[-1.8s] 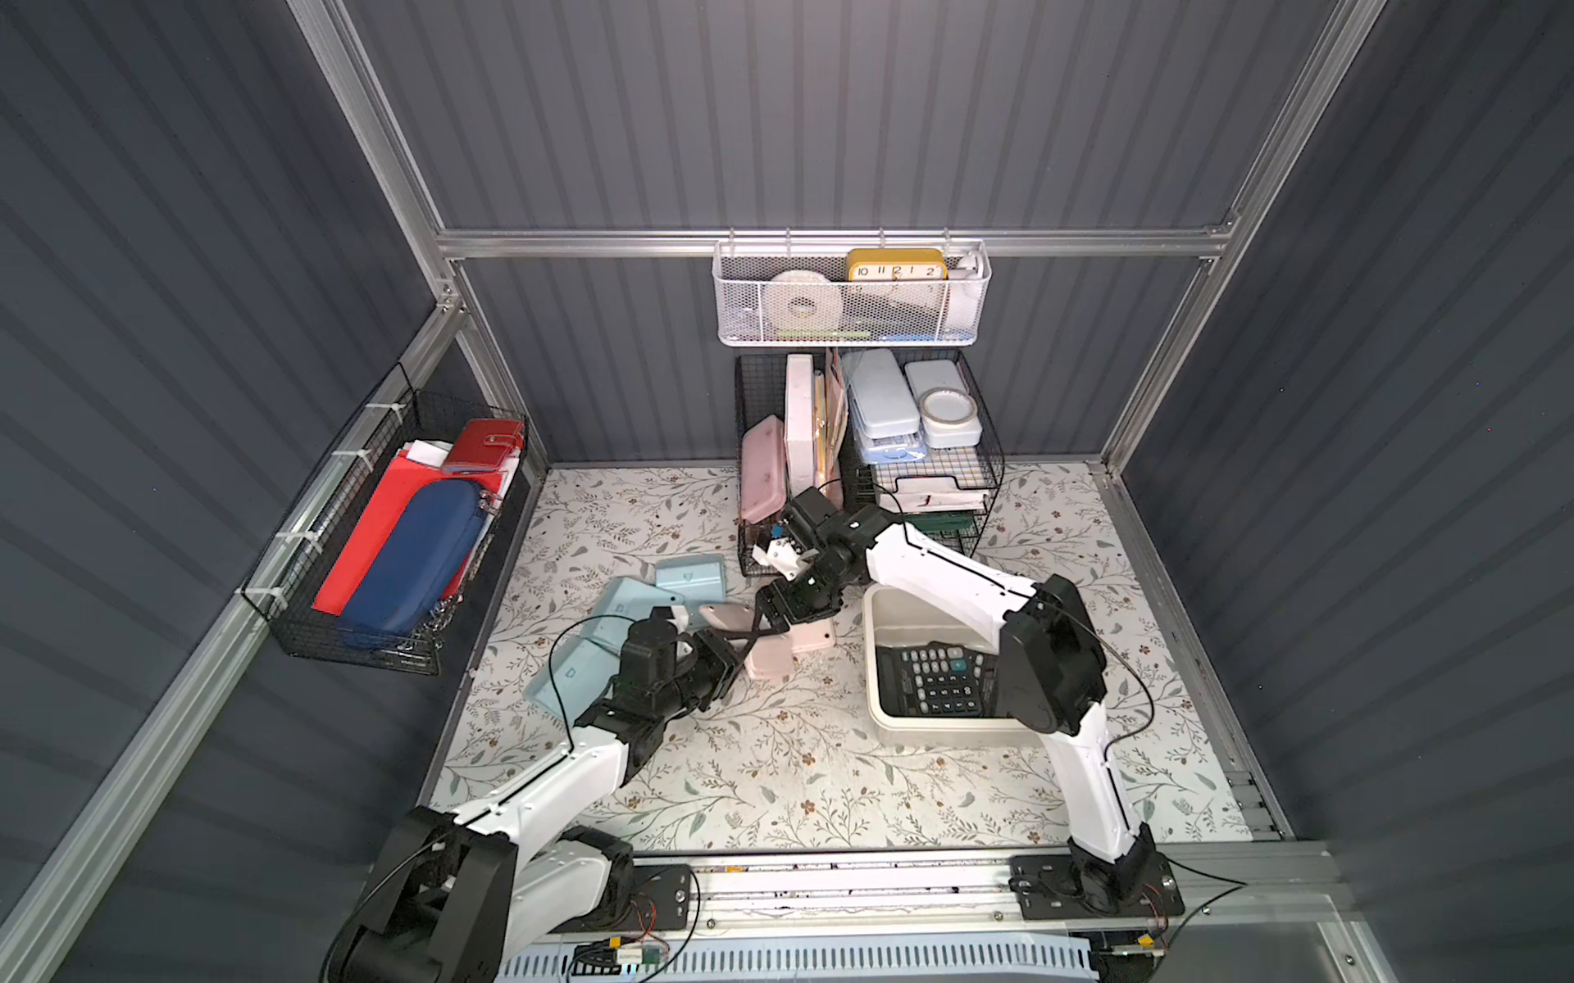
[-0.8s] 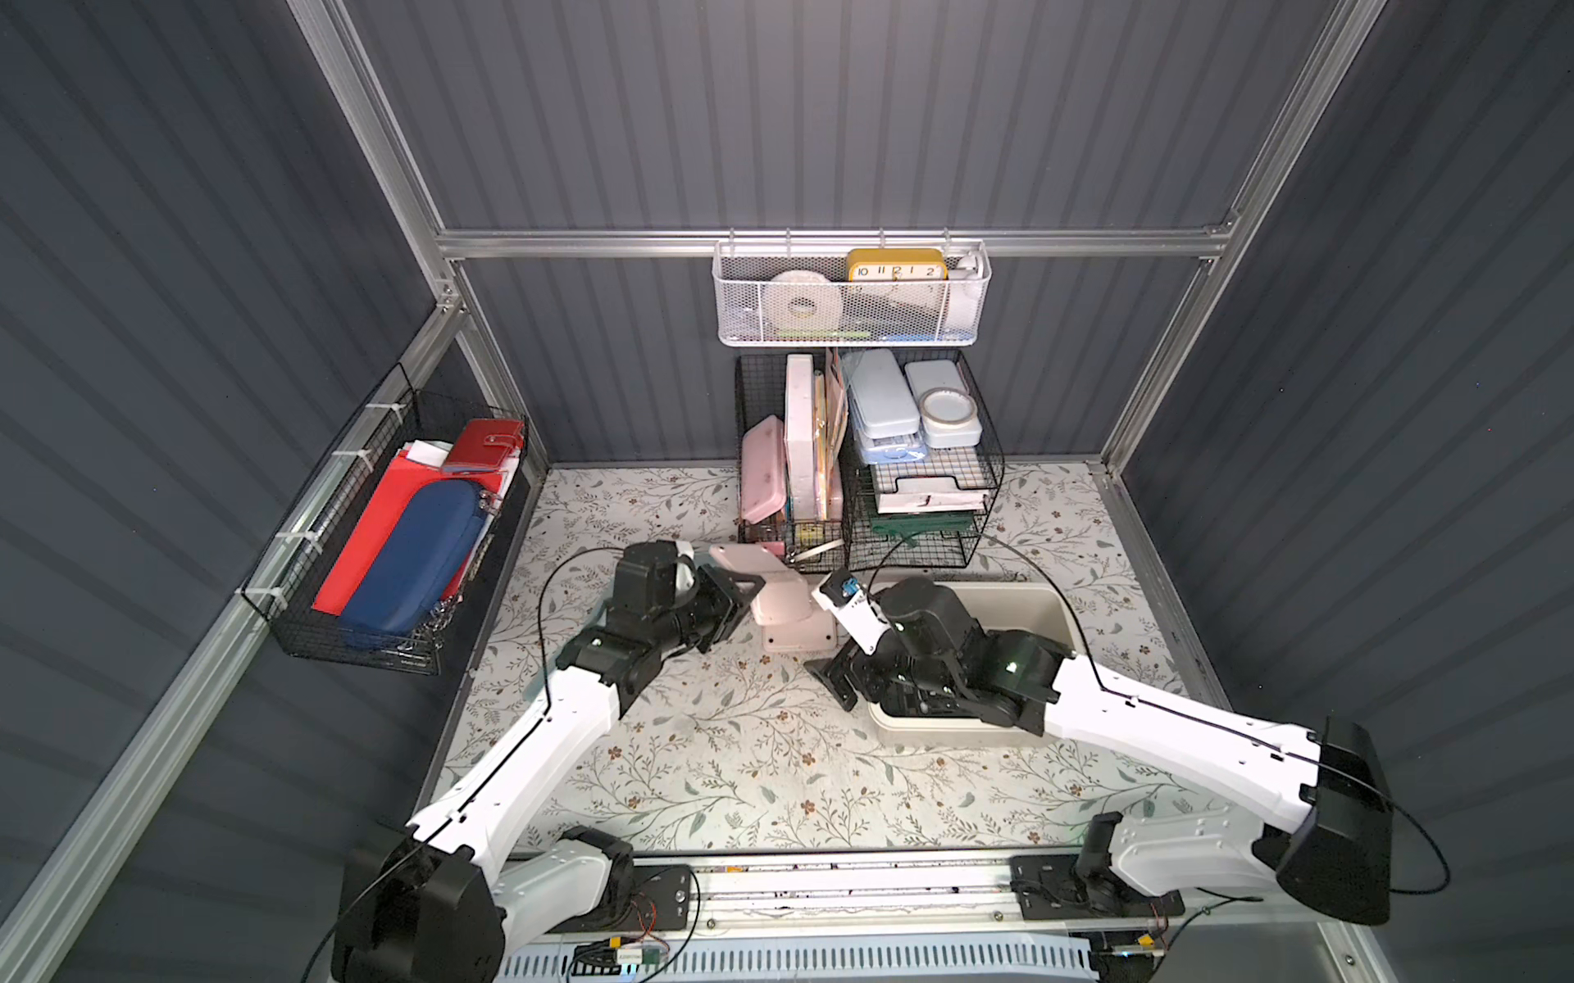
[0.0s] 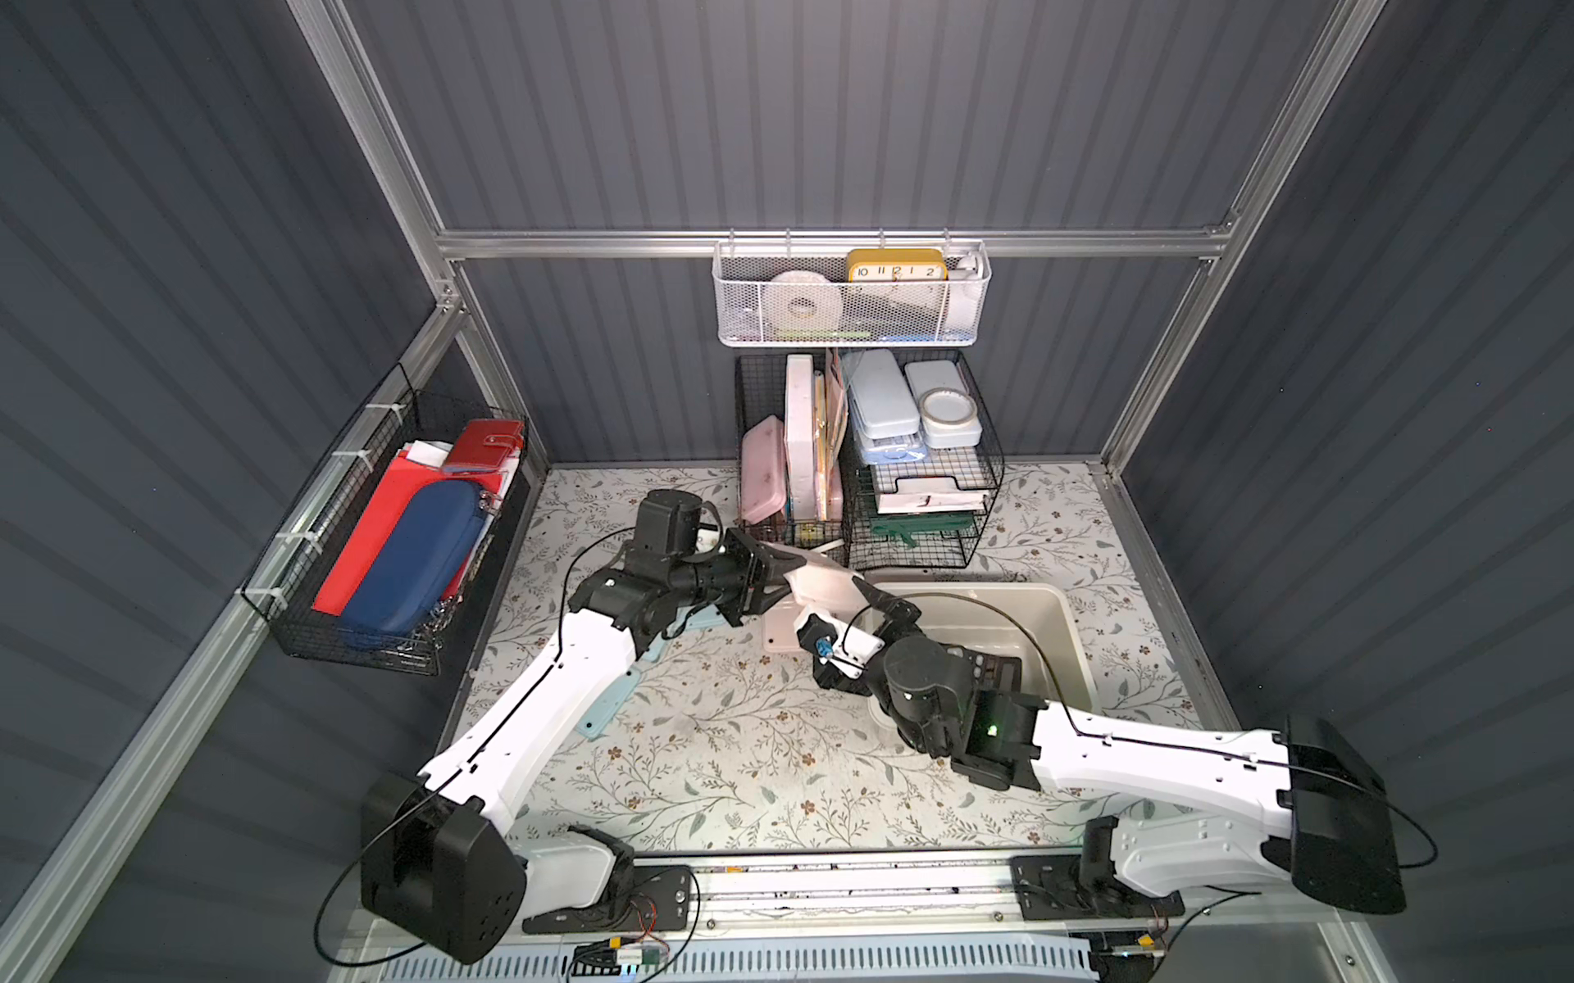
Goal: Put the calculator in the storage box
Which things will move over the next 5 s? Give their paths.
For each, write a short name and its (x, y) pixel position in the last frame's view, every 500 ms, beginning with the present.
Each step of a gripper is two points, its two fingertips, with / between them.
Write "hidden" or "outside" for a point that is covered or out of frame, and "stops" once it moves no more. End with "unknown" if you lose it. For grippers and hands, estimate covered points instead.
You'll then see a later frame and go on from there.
pink calculator: (814, 582) (821, 581) (824, 574) (858, 558) (960, 612) (984, 643) (996, 654) (1006, 661) (1014, 661) stops
robot's left gripper: (797, 578)/(802, 562) (805, 579)/(810, 563) (804, 575)/(810, 555) (766, 517)/(790, 460) (737, 550)/(778, 514) (739, 559)/(783, 531) (753, 567)/(798, 544) (757, 568)/(802, 546) (758, 576)/(803, 553) (747, 584)/(794, 560) (746, 589)/(790, 567)
robot's right gripper: (816, 628)/(854, 578) (821, 606)/(840, 583) (832, 584)/(835, 580) (910, 559)/(916, 555) (1005, 612)/(1011, 610) (1014, 650)/(1020, 650) (1025, 646)/(1032, 646) (1027, 644)/(1041, 644) (1035, 641)/(1063, 638) (1031, 622)/(1086, 618) (1010, 603)/(1079, 603)

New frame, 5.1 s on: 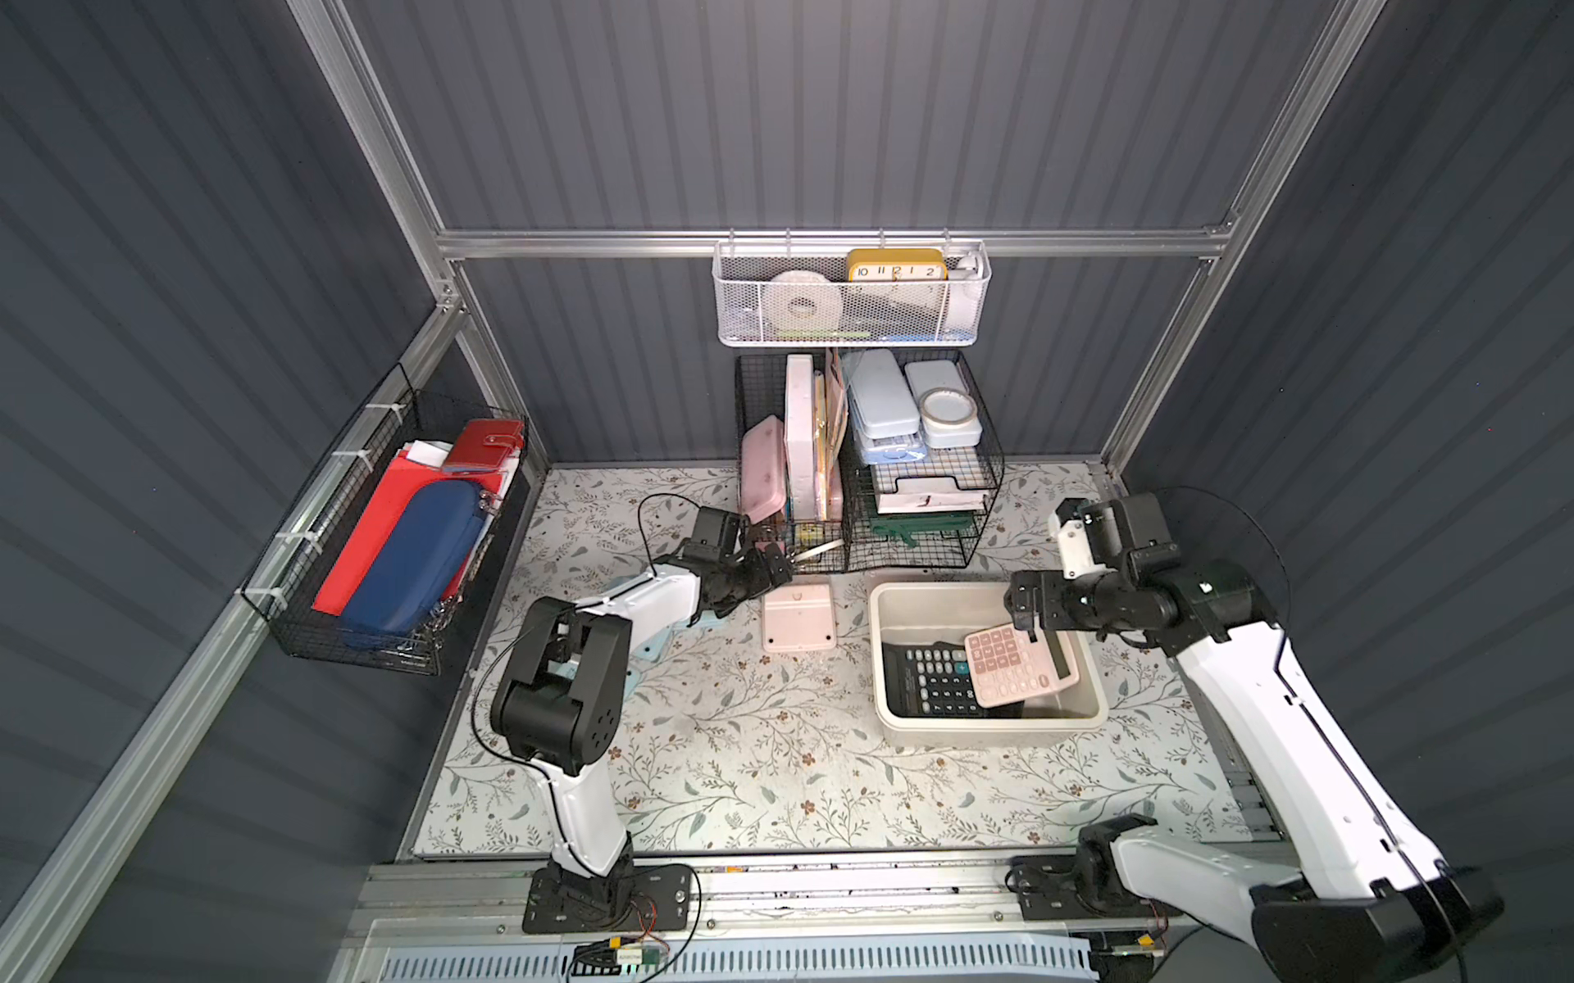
pink calculator: (1021, 661) (1021, 661) (1021, 661) (1021, 661) (1021, 661) (1018, 662) (979, 668) (979, 668) (994, 668) (1040, 666) (1040, 666)
cream storage box: (986, 659) (986, 659) (986, 659) (986, 659) (986, 659) (986, 659) (986, 659) (986, 659) (1003, 659) (1050, 659) (1050, 659)
black calculator: (952, 681) (952, 681) (952, 681) (952, 681) (952, 681) (952, 681) (952, 681) (952, 681) (969, 681) (1016, 681) (1016, 681)
robot's left gripper: (747, 591)/(791, 569) (768, 598)/(804, 581) (780, 607)/(806, 593) (788, 617)/(815, 600) (756, 599)/(795, 577) (747, 598)/(788, 576) (747, 597)/(788, 575) (730, 592)/(775, 568) (726, 599)/(771, 574) (734, 605)/(777, 581) (740, 628)/(775, 601)
robot's right gripper: (1006, 602)/(1073, 602) (967, 606)/(1023, 609) (886, 620)/(935, 618) (891, 608)/(943, 605) (955, 599)/(1014, 597) (989, 654)/(1047, 653) (963, 629)/(1019, 632) (845, 645)/(896, 629) (825, 658)/(877, 639) (841, 625)/(892, 614) (815, 602)/(861, 598)

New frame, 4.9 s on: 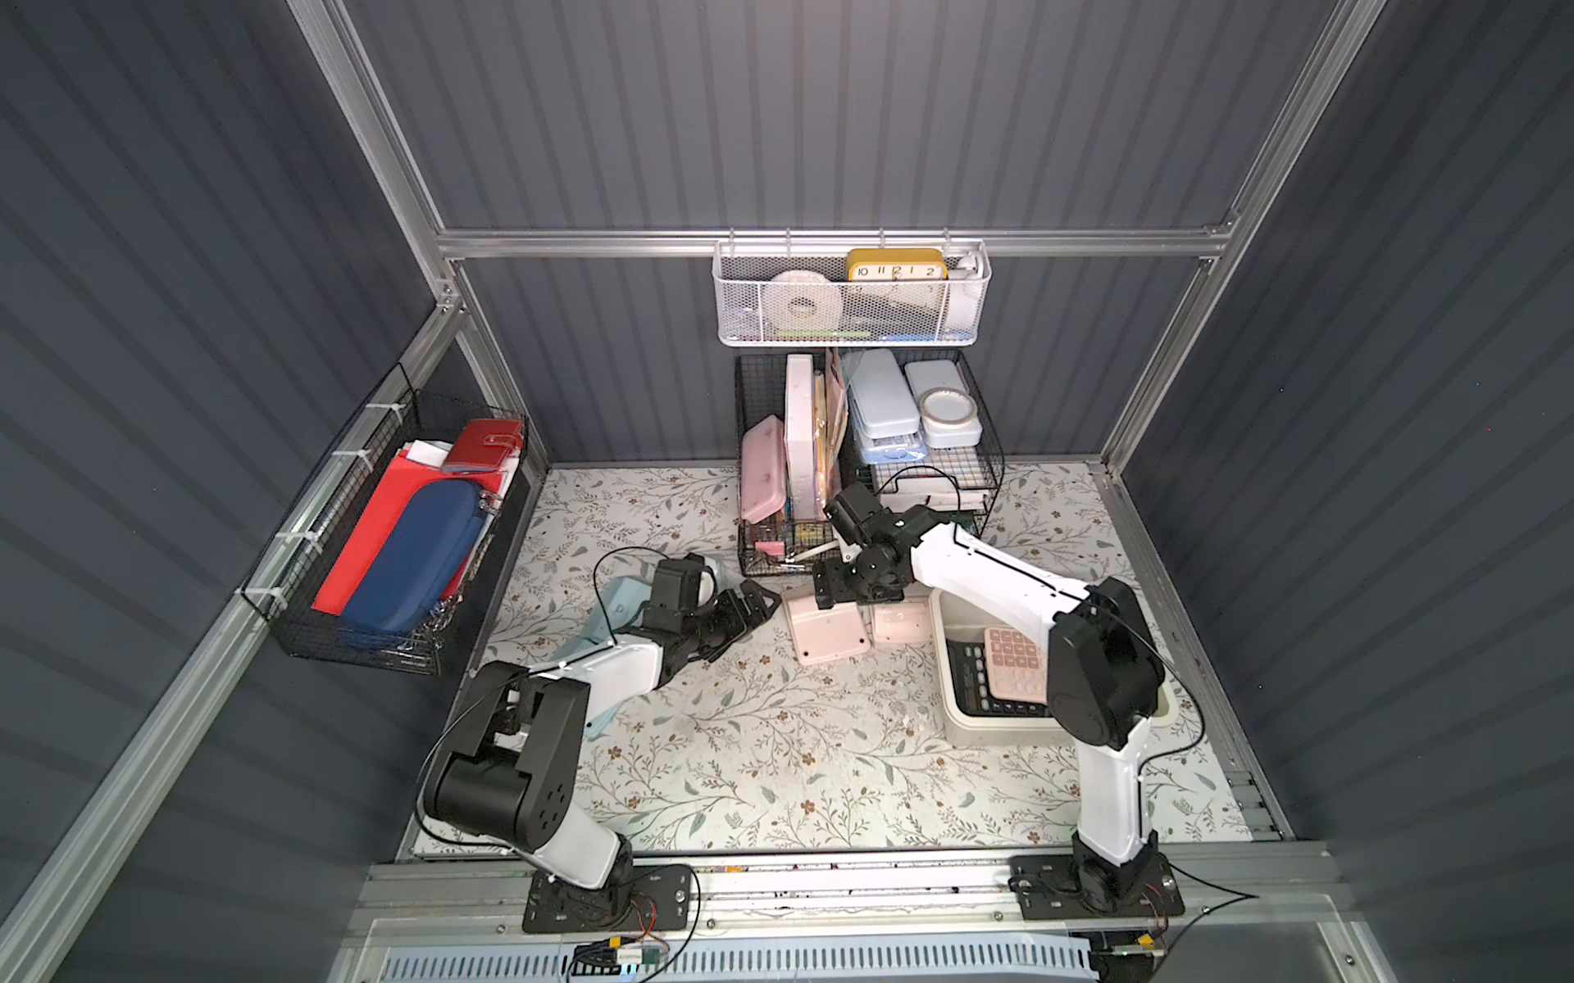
pink calculator: (826, 627) (816, 631) (801, 633) (784, 636) (770, 635) (771, 629) (772, 613) (770, 603) (773, 602) (782, 604) (819, 555)
robot's left gripper: (741, 627)/(777, 600) (745, 623)/(777, 597) (742, 631)/(773, 603) (754, 625)/(781, 601) (756, 625)/(777, 605) (761, 605)/(770, 597) (758, 596)/(766, 589) (757, 582)/(765, 575) (763, 588)/(770, 581) (758, 591)/(780, 568) (711, 545)/(748, 520)
robot's right gripper: (817, 600)/(864, 595) (807, 616)/(852, 615) (795, 642)/(839, 643) (779, 616)/(816, 627) (772, 619)/(795, 634) (778, 602)/(802, 615) (774, 612)/(815, 605) (767, 670)/(810, 617) (779, 636)/(800, 607) (791, 623)/(795, 618) (849, 590)/(855, 586)

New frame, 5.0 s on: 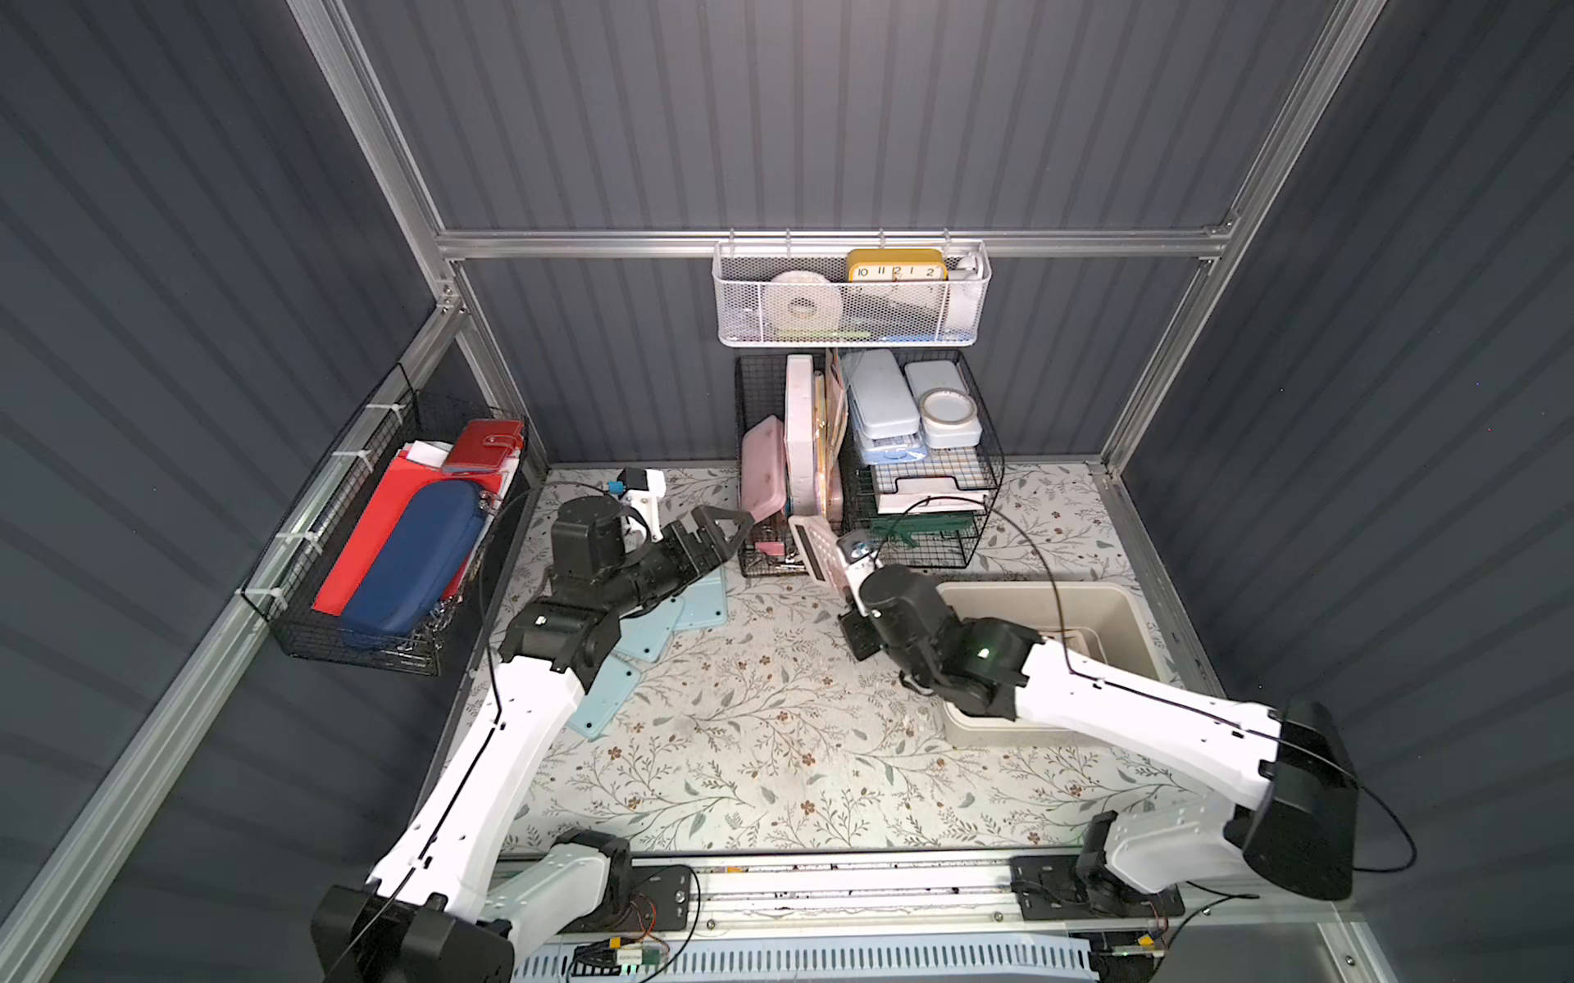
pink calculator: (1040, 666) (1040, 666) (1040, 666) (1040, 666) (1040, 666) (1040, 666) (1040, 666) (1006, 673) (964, 681) (944, 683) (944, 683)
pink calculator: (819, 555) (839, 575) (843, 593) (849, 603) (855, 607) (858, 603) (827, 592) (813, 585) (807, 580) (804, 560) (885, 597)
cream storage box: (1050, 659) (1050, 659) (1050, 659) (1050, 659) (1050, 659) (1050, 659) (1050, 659) (1014, 665) (969, 673) (944, 676) (944, 676)
black calculator: hidden (1016, 681) (1016, 681) (1016, 681) (1016, 681) (1016, 681) (1016, 681) (981, 687) (937, 695) (912, 698) (912, 698)
robot's left gripper: (711, 545)/(748, 520) (740, 581)/(770, 564) (766, 602)/(785, 589) (780, 598)/(789, 588) (818, 603)/(821, 600) (820, 598)/(823, 596) (785, 583)/(788, 580) (773, 581)/(776, 579) (767, 574)/(770, 572) (764, 557)/(768, 554) (850, 584)/(855, 582)
robot's right gripper: (849, 590)/(855, 586) (862, 597)/(866, 597) (873, 613)/(874, 615) (881, 620)/(883, 623) (882, 626)/(884, 628) (891, 620)/(898, 628) (926, 630)/(952, 641) (913, 661)/(946, 669) (829, 682)/(861, 690) (896, 612)/(932, 629) (1028, 594)/(1077, 632)

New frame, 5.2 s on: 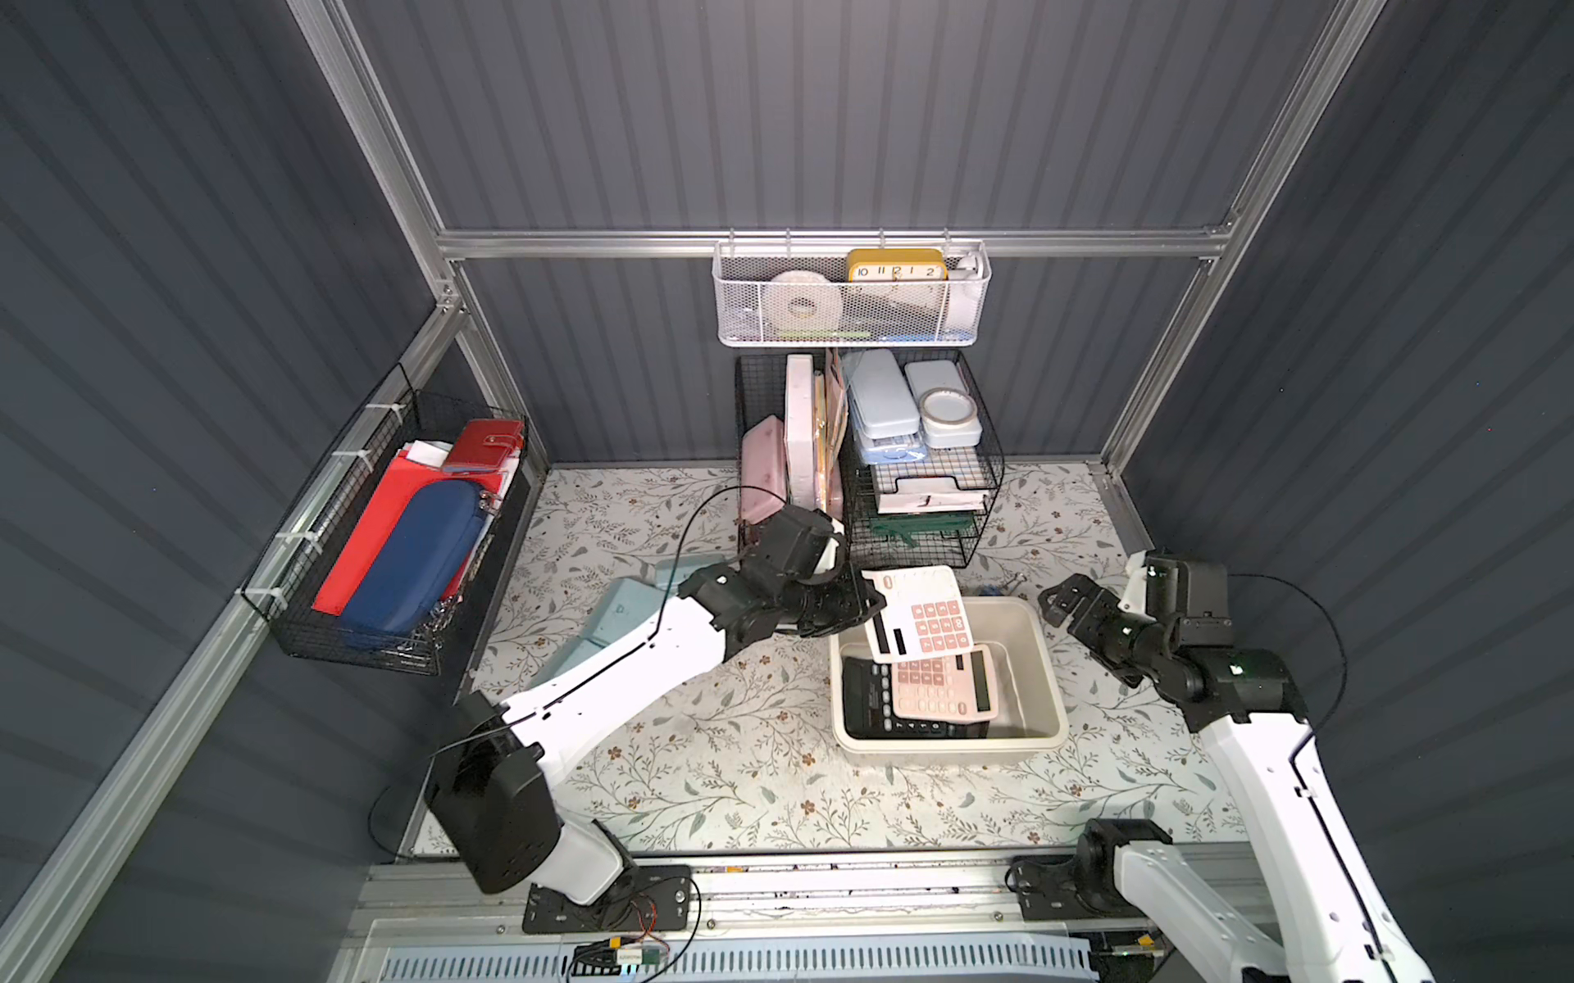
pink calculator: (944, 683) (944, 683) (944, 683) (944, 683) (944, 683) (940, 683) (910, 683) (839, 683) stops
pink calculator: (917, 612) (932, 632) (922, 649) (910, 673) (915, 673) (911, 673) (881, 670) (809, 668) stops
cream storage box: (944, 676) (944, 676) (944, 676) (944, 676) (944, 676) (940, 676) (906, 676) (824, 678) stops
black calculator: (912, 698) (912, 698) (912, 698) (912, 698) (912, 698) (909, 698) (878, 698) (807, 695) stops
robot's left gripper: (877, 603)/(882, 601) (894, 620)/(899, 618) (883, 638)/(889, 637) (871, 656)/(877, 655) (853, 617)/(887, 611) (813, 629)/(870, 616) (770, 618)/(825, 596) (734, 567)/(791, 543) (794, 505)/(849, 491) (818, 550)/(865, 543) (828, 553)/(873, 546)
robot's right gripper: (1042, 597)/(1092, 637) (1039, 610)/(1091, 649) (1037, 614)/(1089, 653) (1035, 622)/(1087, 660) (1028, 626)/(1079, 664) (1005, 635)/(1051, 668) (953, 653)/(994, 679) (886, 659)/(929, 678) (974, 596)/(1013, 627) (945, 597)/(976, 628) (922, 596)/(948, 621)

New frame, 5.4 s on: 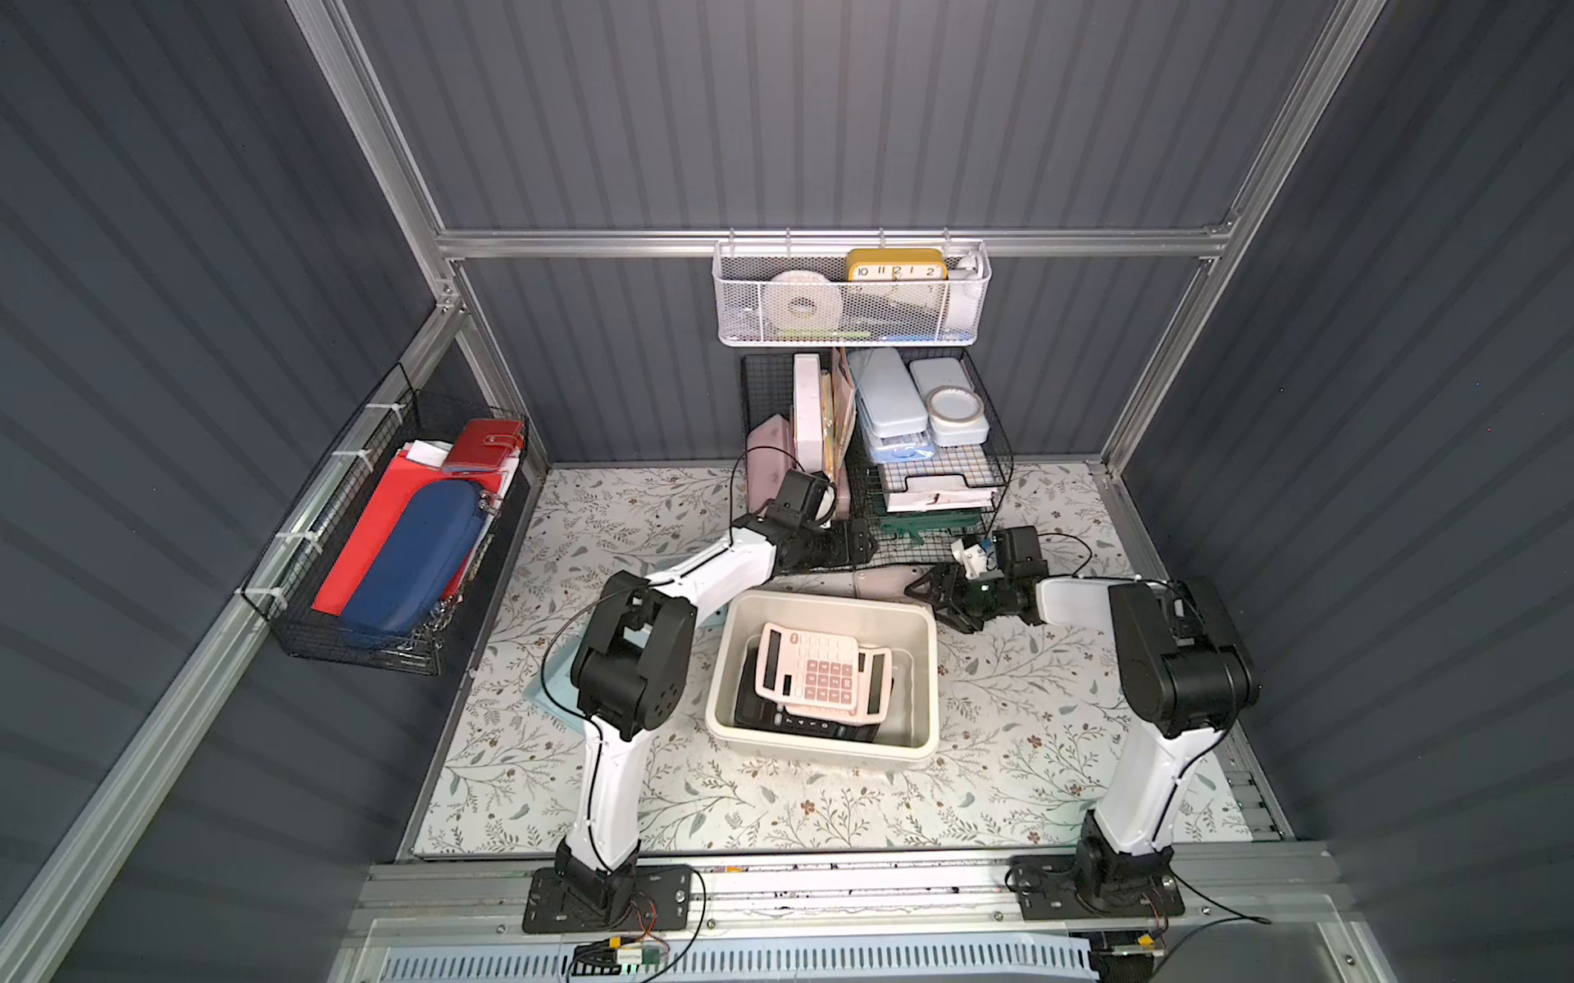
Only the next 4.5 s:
pink calculator: (890, 602) (895, 602) (935, 617) (976, 627) (976, 627) (966, 624) stops
robot's left gripper: (832, 555)/(877, 549) (832, 579)/(882, 573) (835, 573)/(884, 566) (836, 560)/(886, 552) (833, 558)/(883, 549) (818, 570)/(870, 562) (804, 570)/(856, 561) (791, 574)/(845, 565) (780, 579)/(834, 569) (762, 577)/(817, 565)
robot's right gripper: (906, 593)/(926, 612) (917, 599)/(925, 609) (956, 609)/(964, 617) (1008, 605)/(1010, 606) (1002, 610)/(1029, 623) (943, 649)/(982, 685) (948, 638)/(963, 669) (984, 633)/(992, 658) (956, 636)/(965, 665) (962, 644)/(964, 650)

